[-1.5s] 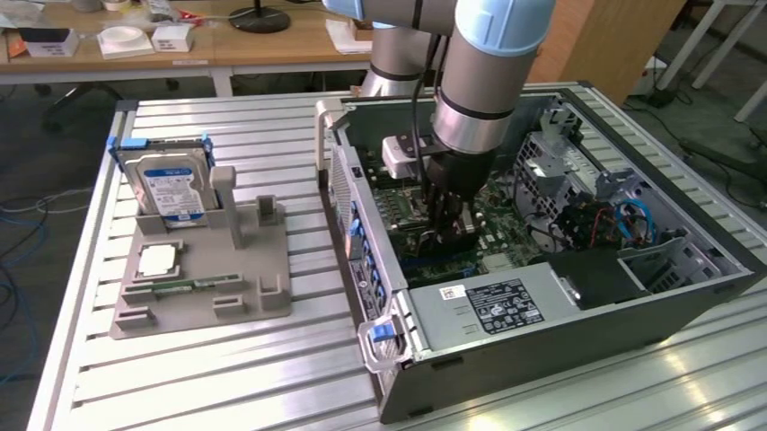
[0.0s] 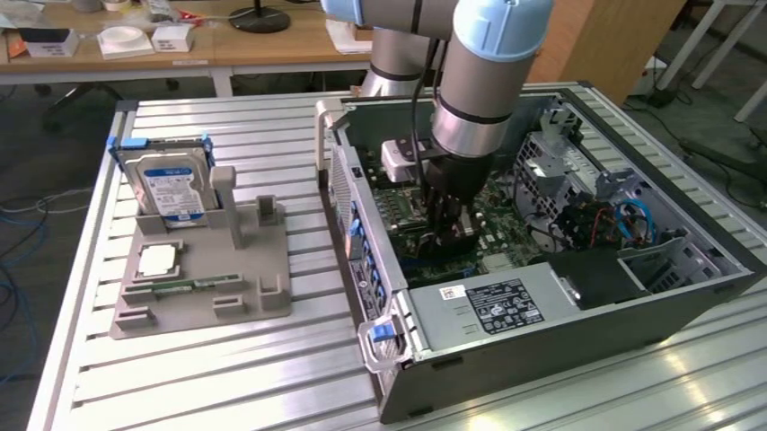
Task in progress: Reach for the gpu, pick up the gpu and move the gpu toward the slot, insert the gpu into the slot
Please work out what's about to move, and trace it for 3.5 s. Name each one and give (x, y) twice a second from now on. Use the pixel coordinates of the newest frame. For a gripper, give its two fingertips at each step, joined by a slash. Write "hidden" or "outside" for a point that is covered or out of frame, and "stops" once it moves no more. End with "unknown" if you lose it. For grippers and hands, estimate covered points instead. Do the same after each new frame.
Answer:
gripper: (431, 241)/(435, 250) (430, 242)/(434, 251) (430, 242)/(434, 251) (430, 242)/(434, 251) (430, 239)/(436, 252) (432, 233)/(438, 246) (434, 225)/(440, 238) (436, 225)/(438, 230)

